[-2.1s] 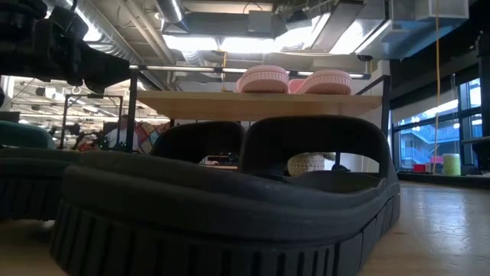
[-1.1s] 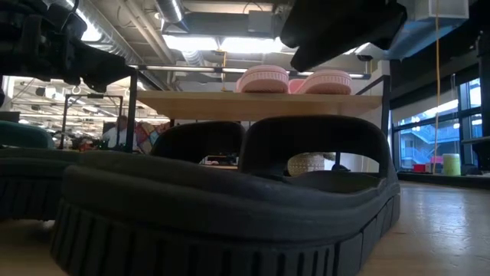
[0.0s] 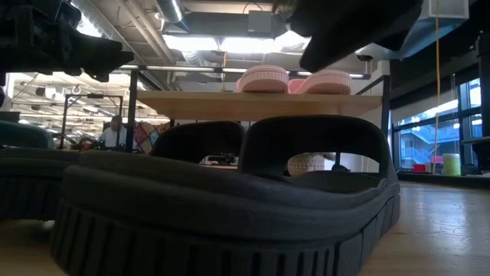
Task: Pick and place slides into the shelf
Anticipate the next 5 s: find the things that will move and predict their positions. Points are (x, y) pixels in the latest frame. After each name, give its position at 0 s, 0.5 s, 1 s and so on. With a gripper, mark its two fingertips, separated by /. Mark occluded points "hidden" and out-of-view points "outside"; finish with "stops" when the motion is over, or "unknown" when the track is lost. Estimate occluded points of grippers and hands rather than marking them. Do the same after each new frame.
robot's left gripper: (133, 56)/(122, 48) (133, 56)/(122, 47) (133, 56)/(122, 47) (133, 56)/(122, 47) (133, 56)/(122, 46) (133, 58)/(122, 48) (132, 58)/(121, 48) (120, 21)/(99, 5) outside (120, 12)/outside (130, 34)/(119, 21)
robot's right gripper: (297, 44)/(303, 74) outside/(249, 20) outside/(260, 36) (288, 10)/(294, 54) outside/(330, 22) (375, 26)/(366, 61) outside/(368, 36) outside/(405, 26) outside outside/(410, 17) (407, 33)/(389, 43)

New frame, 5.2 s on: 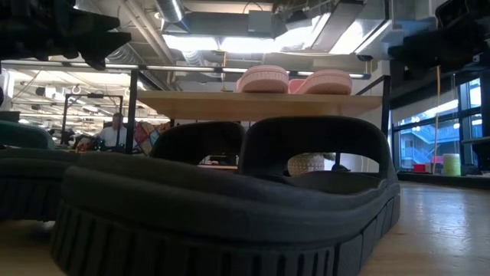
robot's left gripper: (130, 36)/(120, 24) (130, 36)/(120, 24) (128, 22)/(116, 8) (129, 10)/outside (145, 21)/(134, 8) outside (7, 17)/outside outside outside outside outside
robot's right gripper: (400, 46)/(386, 54) (382, 70)/(376, 74) (377, 70)/(373, 72) (377, 73)/(374, 77) (378, 85)/(375, 88) (381, 96)/(377, 99) stops

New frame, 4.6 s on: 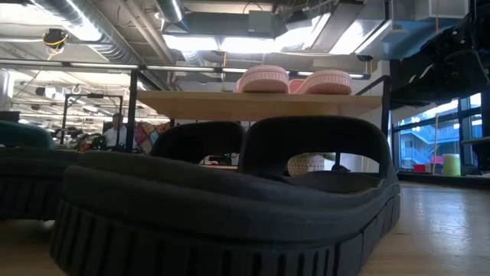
green slide sandal: hidden hidden hidden hidden hidden hidden hidden hidden hidden (125, 34) (130, 52)
green slide sandal: (11, 157) (11, 157) (11, 157) (11, 157) (11, 157) (11, 157) (11, 157) (19, 158) (31, 159) stops
black slide sandal: (230, 199) (230, 199) (230, 199) (230, 199) (230, 199) (230, 199) (230, 199) (242, 200) (262, 202) stops
black slide sandal: (111, 174) (111, 174) (111, 174) (111, 174) (111, 174) (111, 174) (111, 174) (116, 175) (124, 176) stops
robot's left gripper: outside outside outside outside outside outside outside outside outside outside (162, 67)/(162, 67)

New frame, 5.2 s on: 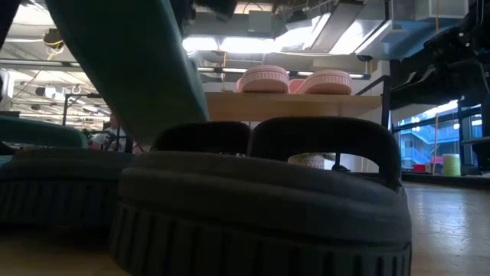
green slide sandal: (134, 63) (149, 104) (142, 117) (142, 121) (142, 125) (142, 126) (142, 126) (142, 126) (147, 134) (160, 153) (165, 158)
robot's left gripper: (166, 89)/(166, 89) (179, 125)/(179, 125) (176, 132)/(175, 135) (172, 133)/(172, 139) (169, 119)/(167, 129) (142, 73)/(129, 61) (149, 53)/(132, 21) (131, 100)/(110, 88) (136, 116)/(118, 113) (149, 155)/(135, 160) (151, 97)/(133, 78)

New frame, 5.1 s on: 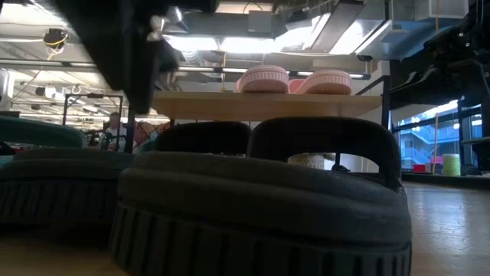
robot's left gripper: (142, 116)/(119, 95) (108, 184)/(85, 177) (156, 184)/(149, 184) (168, 182)/(164, 183) (168, 177)/(166, 182) (156, 92)/(151, 76) (91, 88)/(81, 72) (42, 121)/(32, 128) (22, 137)/(12, 156) (25, 139)/(16, 156) (23, 139)/(17, 150)

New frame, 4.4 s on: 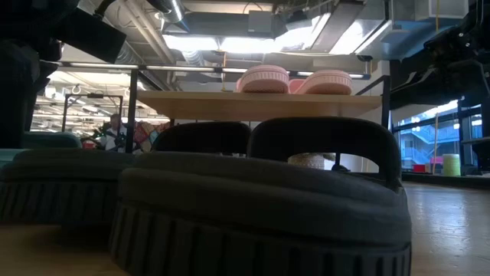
green slide sandal: (32, 163) (32, 161) (32, 160) (73, 74) (141, 48) (222, 62) (249, 87) (261, 115) (268, 133) stops
black slide sandal: (264, 202) (264, 202) (265, 202) (275, 204) stops
robot's left gripper: (23, 139)/(13, 157) (24, 138)/(16, 152) (18, 142)/(17, 143) (79, 59)/(79, 59) (160, 44)/(160, 44) (222, 63)/(222, 63) (262, 83)/(262, 83) (254, 108)/(254, 108) (256, 106)/(257, 108) (275, 52)/(275, 46) (300, 49)/(298, 29)

